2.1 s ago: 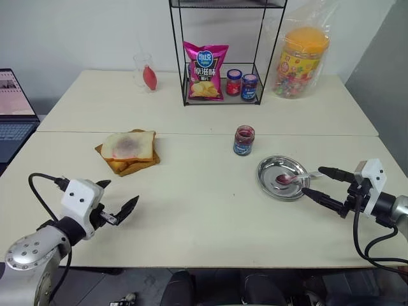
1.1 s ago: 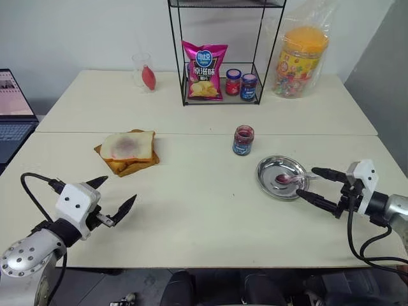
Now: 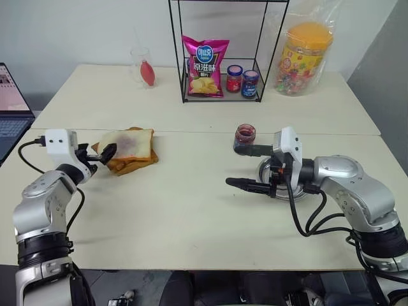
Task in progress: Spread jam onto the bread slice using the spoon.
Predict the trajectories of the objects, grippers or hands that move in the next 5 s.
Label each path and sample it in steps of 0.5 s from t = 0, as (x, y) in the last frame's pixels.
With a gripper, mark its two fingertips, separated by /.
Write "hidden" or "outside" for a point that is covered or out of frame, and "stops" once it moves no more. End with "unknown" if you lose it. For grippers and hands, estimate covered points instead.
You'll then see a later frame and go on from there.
white bread slice: (128, 146) (128, 146) (127, 146) (131, 147) (159, 158) (187, 168) (200, 188) (199, 191) (198, 193) stops
left gripper: (88, 144)/(115, 144) (100, 147)/(118, 145) (108, 151)/(116, 147) (118, 154)/(120, 150) (145, 161)/(147, 157) (172, 167)/(175, 164) (183, 184)/(187, 184) (177, 183)/(185, 186) (164, 176)/(178, 185) (146, 154)/(166, 176) (198, 160)/(207, 194)
right gripper: (226, 180)/(234, 149) (225, 181)/(233, 150) (225, 181)/(233, 149) (228, 181)/(235, 149) (237, 179)/(245, 147) (247, 177)/(254, 145) (253, 186)/(258, 153) (253, 192)/(257, 159) (253, 195)/(259, 162) (269, 181)/(282, 155) (315, 157)/(341, 154)

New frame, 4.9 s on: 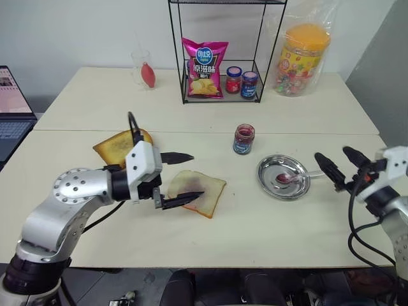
metal spoon: (298, 177) (298, 177) (298, 177) (296, 172) (280, 146) (251, 110) (248, 113) (245, 128) (247, 127) (248, 125) (251, 122)
left gripper: (194, 157)/(205, 192) (212, 168)/(218, 205) (210, 173)/(215, 209) (207, 174)/(214, 209) (197, 162)/(208, 192) (184, 145)/(202, 168) (186, 150)/(204, 175) stops
right gripper: (316, 154)/(344, 148) (310, 171)/(330, 179) (302, 163)/(312, 172) (309, 161)/(311, 166) (291, 129)/(293, 134) (256, 87)/(259, 92) (248, 96)/(252, 94) (242, 111)/(246, 109) (245, 111)/(249, 111) (250, 109)/(253, 112) (254, 106)/(257, 110)

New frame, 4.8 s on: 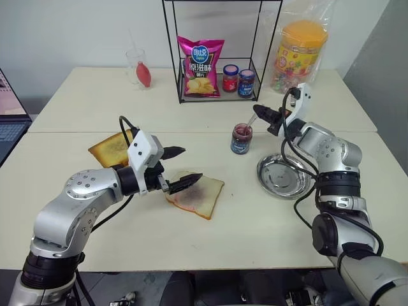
metal spoon: (250, 123) (252, 121) (253, 120) (256, 120) (255, 117) (255, 113) (245, 120) (210, 160) (192, 173) (187, 172) (188, 168)
left gripper: (186, 149)/(203, 174) (186, 148)/(203, 173) (186, 147)/(203, 172) (186, 147)/(203, 172) (184, 151)/(200, 175) (182, 154)/(198, 179) (177, 161)/(193, 186) (163, 189)/(177, 215) (158, 201)/(171, 228) stops
right gripper: (253, 106)/(256, 111) (256, 104)/(259, 109) (260, 104)/(263, 109) (265, 104)/(267, 109) (267, 98)/(269, 104) (269, 93)/(270, 98) (258, 98)/(260, 103) (211, 138)/(214, 143) (186, 155)/(190, 155) (178, 160)/(182, 156) (178, 158)/(181, 153)

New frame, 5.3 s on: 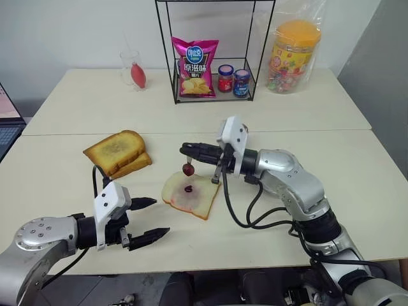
metal spoon: (189, 163) (193, 175) (195, 174) (195, 170) (195, 169) (199, 171) (212, 174) (209, 170) (213, 166) (226, 162) (277, 156)
left gripper: (157, 201)/(170, 228) (156, 200)/(169, 228) (155, 202)/(167, 229) (153, 200)/(166, 226) (149, 199)/(163, 223) (150, 202)/(164, 226) (152, 203)/(165, 229) (155, 202)/(168, 229) (158, 199)/(171, 227) (168, 195)/(180, 224) (200, 184)/(209, 217)
right gripper: (180, 150)/(183, 145) (192, 154)/(196, 157) (199, 153)/(201, 157) (200, 147)/(203, 151) (202, 146)/(204, 151) (206, 150)/(209, 154) (218, 154)/(221, 159) (217, 148)/(220, 153) (221, 144)/(224, 149) (235, 140)/(238, 145) (291, 138)/(293, 143)

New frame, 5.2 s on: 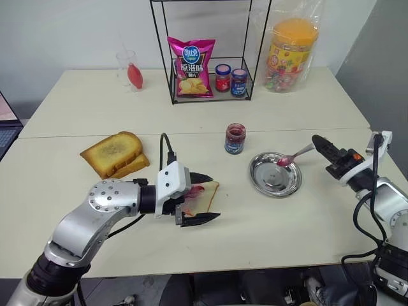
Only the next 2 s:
metal spoon: (298, 154) (296, 165) (293, 171) stops
left gripper: (213, 179)/(221, 214) (222, 172)/(233, 205) (227, 172)/(238, 205) (195, 160)/(209, 190) (154, 144)/(172, 170)
right gripper: (313, 136)/(315, 142) (309, 149)/(311, 155) (300, 155)/(303, 162) (306, 147)/(318, 148) (316, 136)/(338, 129)

